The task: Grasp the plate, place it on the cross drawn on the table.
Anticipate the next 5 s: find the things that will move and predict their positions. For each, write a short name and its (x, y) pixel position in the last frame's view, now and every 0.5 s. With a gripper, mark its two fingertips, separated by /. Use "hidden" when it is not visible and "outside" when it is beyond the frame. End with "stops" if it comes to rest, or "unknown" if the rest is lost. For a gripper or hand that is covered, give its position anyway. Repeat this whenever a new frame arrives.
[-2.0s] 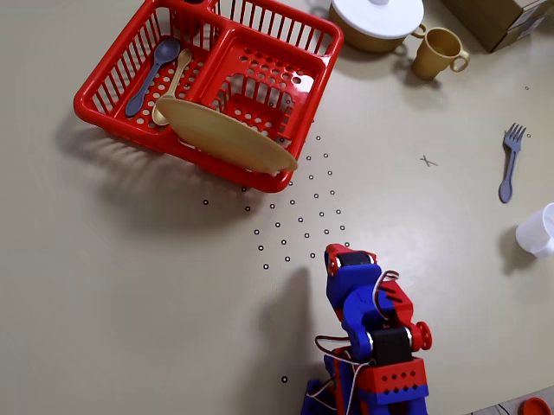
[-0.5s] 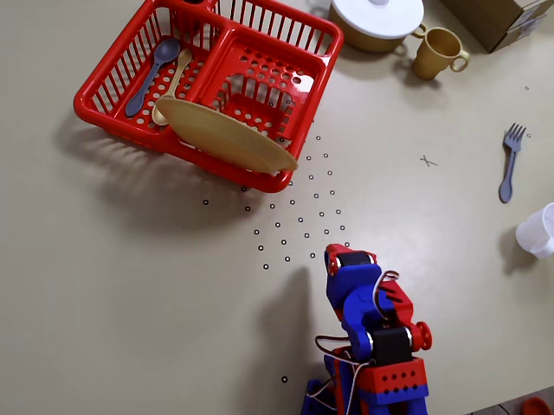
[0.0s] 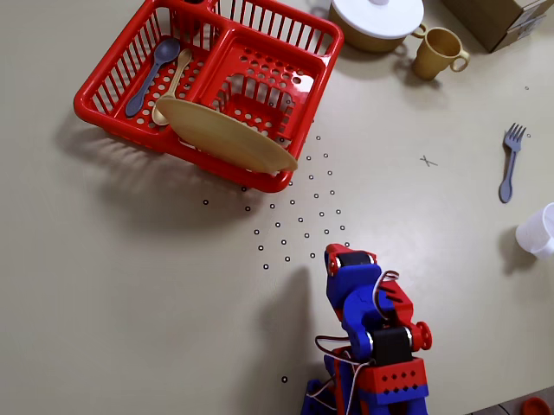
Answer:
yellow plate: (227, 136) (227, 136) (227, 136) (227, 136) (227, 136) (227, 136) (226, 136) (220, 136) (218, 139) (217, 144) (276, 141)
red and blue gripper: (332, 246)/(327, 252) (314, 243)/(317, 253) (313, 222)/(314, 233) (328, 170)/(323, 202) (333, 130)/(324, 178) (310, 132)/(301, 178) (284, 139)/(278, 178) (269, 145)/(263, 171) (261, 147)/(255, 164) (256, 145)/(253, 157) (311, 148)/(310, 161)

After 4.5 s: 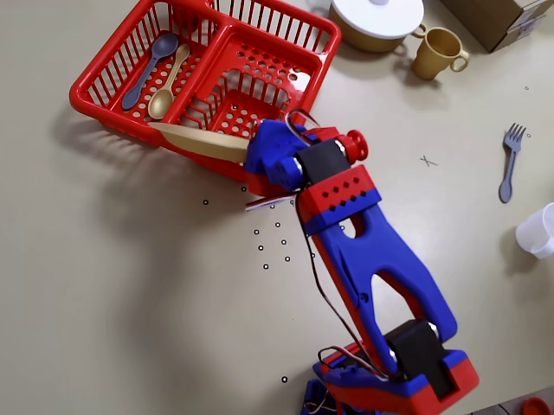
yellow plate: (217, 144) (276, 141) (335, 139) (378, 137) (395, 137) (413, 136) (430, 135) (422, 139) (411, 138) stops
red and blue gripper: (256, 145)/(253, 157) (311, 148)/(310, 161) (365, 150)/(367, 164) (405, 149)/(408, 163) (422, 144)/(425, 157) (440, 139)/(442, 150) (455, 141)/(456, 152) (437, 157)/(439, 168) (430, 149)/(429, 167) (402, 148)/(399, 165) (359, 132)/(357, 147)

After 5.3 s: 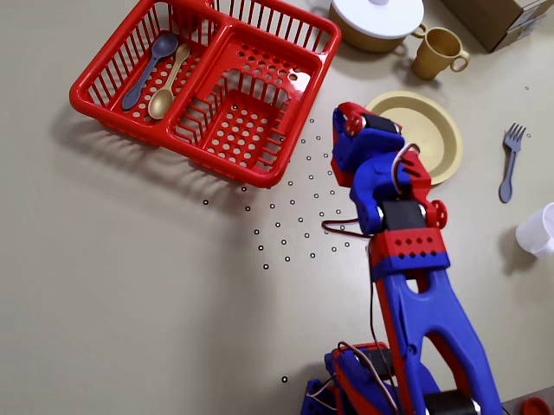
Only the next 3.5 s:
red and blue gripper: (344, 105)/(337, 112) (322, 205)/(316, 210) (323, 221)/(318, 227) (325, 237)/(320, 243) (325, 246)/(320, 253) stops

